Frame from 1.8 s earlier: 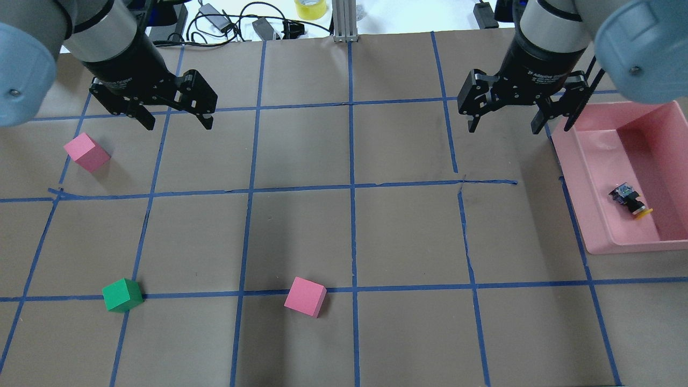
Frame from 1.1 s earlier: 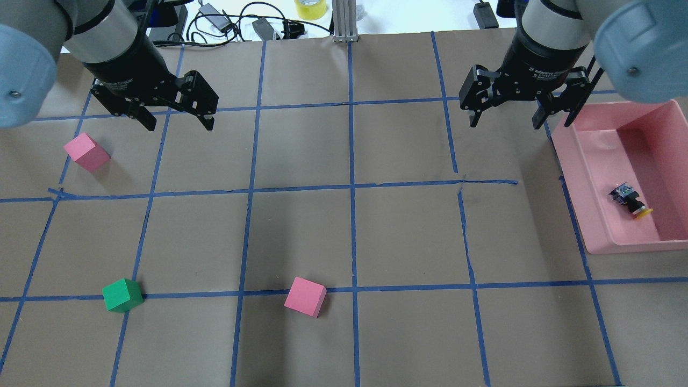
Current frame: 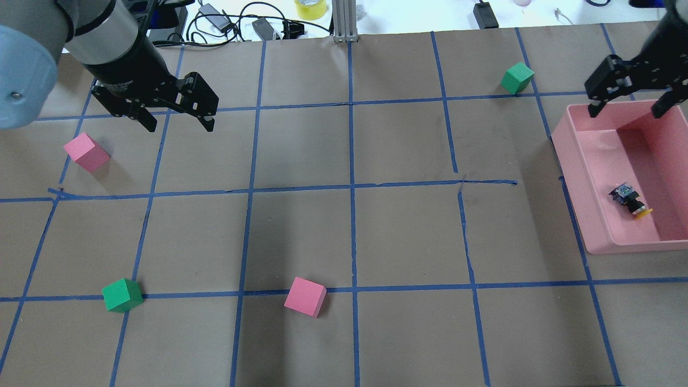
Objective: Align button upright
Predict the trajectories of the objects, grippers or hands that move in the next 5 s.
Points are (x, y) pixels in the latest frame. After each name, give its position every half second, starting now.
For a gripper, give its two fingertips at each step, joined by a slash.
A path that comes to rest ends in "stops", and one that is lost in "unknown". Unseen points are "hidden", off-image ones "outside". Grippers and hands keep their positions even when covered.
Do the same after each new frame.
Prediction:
robot's right gripper: (592, 113)/(651, 114) (658, 119)/outside (661, 132)/outside (652, 149)/(681, 122) (649, 165)/(667, 136) (659, 174)/(668, 142) (647, 185)/(654, 152) (659, 187)/(668, 154) (661, 191)/(672, 159) (657, 196)/(668, 165) (664, 198)/(676, 168)

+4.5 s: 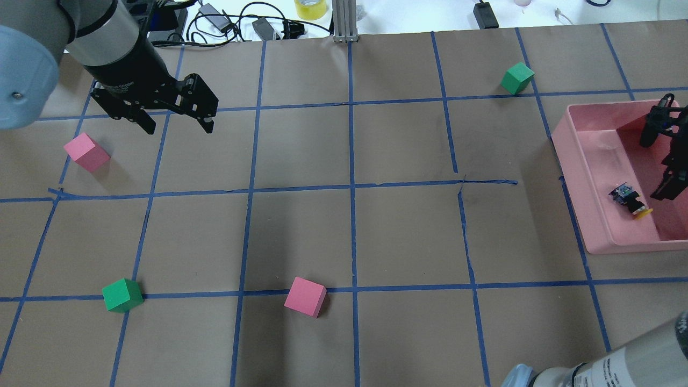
robot's right gripper: (657, 196)/(668, 165) (664, 199)/(676, 168) (658, 198)/(674, 169) (638, 191)/(657, 164) (624, 190)/(641, 164) (615, 188)/(633, 162) (614, 189)/(630, 166) (623, 181)/(624, 180) (626, 170)/(626, 170) (655, 139)/(655, 139) (640, 156)/(645, 149)

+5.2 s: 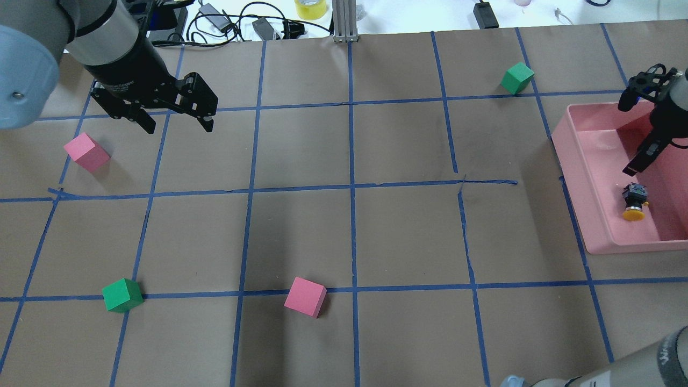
robot's right gripper: (630, 171)/(641, 155) (618, 190)/(637, 165) (611, 198)/(633, 176) (606, 203)/(632, 184) (611, 198)/(646, 185) (609, 192)/(649, 184) (607, 189)/(649, 184) (605, 188)/(647, 185) (601, 181)/(644, 182) (594, 177)/(637, 182) (592, 177)/(635, 183)

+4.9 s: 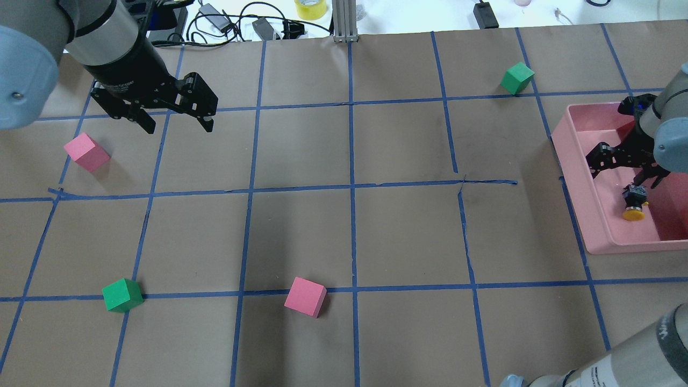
robot's right gripper: (592, 177)/(635, 182) (592, 176)/(635, 182) (596, 177)/(639, 181) (606, 180)/(650, 180) (609, 182)/(654, 181) (612, 181)/(657, 179) (612, 178)/(657, 177) (612, 179)/(656, 177) (612, 177)/(656, 176) stops

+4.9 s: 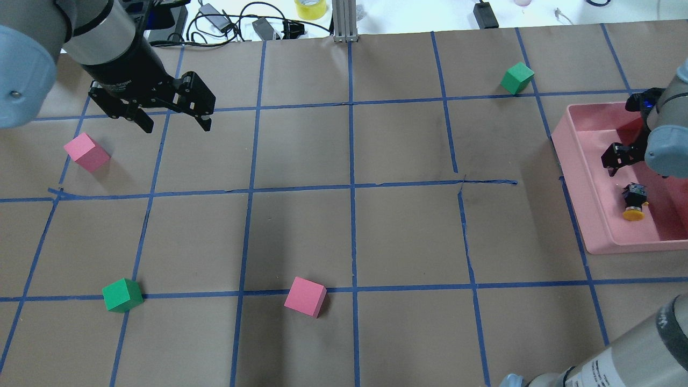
robot's right gripper: (613, 172)/(658, 171) (614, 179)/(659, 178) (618, 187)/(664, 184) (617, 195)/(662, 192) (617, 202)/(662, 199) (615, 206)/(660, 203) (619, 208)/(664, 205) stops

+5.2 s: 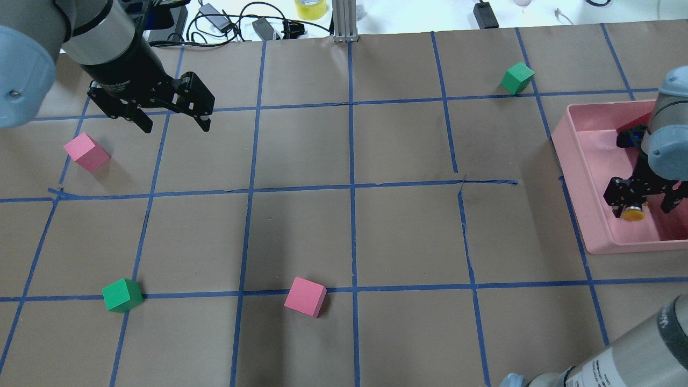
black push button with yellow cap: (634, 201) (638, 204) (645, 196) (653, 182) (665, 150) (645, 123) (555, 122) (476, 127) (409, 137) (371, 145) (351, 151)
robot's right gripper: (619, 215)/(664, 211) (620, 216)/(657, 214) (629, 215)/(649, 214) (641, 195)/(661, 194) (657, 161)/(679, 161) (631, 133)/(654, 130) (545, 134)/(564, 129) (464, 138)/(481, 133) (400, 149)/(417, 144) (362, 155)/(378, 151) (343, 161)/(359, 158)

